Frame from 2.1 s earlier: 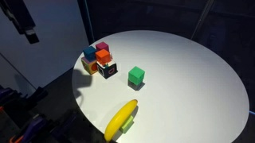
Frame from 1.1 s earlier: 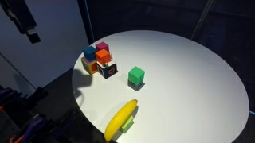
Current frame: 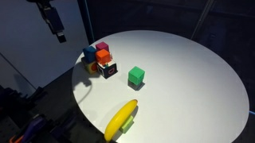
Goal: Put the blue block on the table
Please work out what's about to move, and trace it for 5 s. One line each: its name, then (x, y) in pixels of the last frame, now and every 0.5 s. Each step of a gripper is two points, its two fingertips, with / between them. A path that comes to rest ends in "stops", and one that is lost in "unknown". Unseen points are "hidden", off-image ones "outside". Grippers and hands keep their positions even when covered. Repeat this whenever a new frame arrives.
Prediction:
gripper: (63, 43)/(56, 35) (72, 46)/(66, 40) (80, 43)/(72, 37) (82, 43)/(74, 37) (83, 43)/(75, 37) (85, 44)/(78, 38) (89, 49)/(82, 41) (90, 52)/(84, 45) (92, 53)/(86, 45) (93, 55)/(86, 48) (92, 57)/(88, 51)

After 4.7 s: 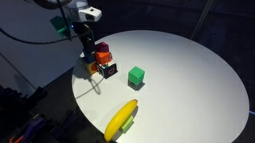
blue block: (90, 55) (89, 52) (89, 50) (88, 51) (87, 54) (89, 60) (92, 67) (96, 74) (98, 78) (98, 79) (98, 80)
gripper: (93, 57)/(87, 49) (92, 56)/(88, 51) (91, 50)/(87, 46) (88, 52)/(84, 47) (87, 55)/(83, 50) (87, 63)/(83, 57) (91, 71)/(87, 65) (95, 76)/(92, 69) (98, 79)/(95, 73) (98, 81)/(95, 74) (98, 82)/(95, 75)

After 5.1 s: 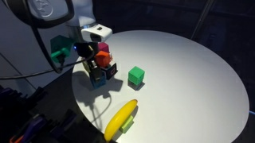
blue block: (98, 80) (100, 83) (101, 88) (102, 93) stops
gripper: (98, 82)/(95, 75) (100, 85)/(97, 78) (101, 91)/(98, 84) (101, 96)/(98, 89) (103, 98)/(99, 88) (104, 99)/(98, 86) (101, 88)/(95, 76) (88, 74)/(79, 65) (74, 75)/(63, 68) (66, 67)/(56, 59) (60, 56)/(51, 46)

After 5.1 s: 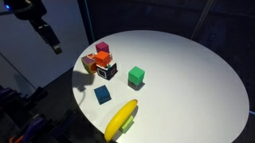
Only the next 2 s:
gripper: (59, 54)/(50, 45) (49, 44)/(41, 33) (34, 37)/(26, 27) (28, 32)/(21, 24) (28, 32)/(21, 24)

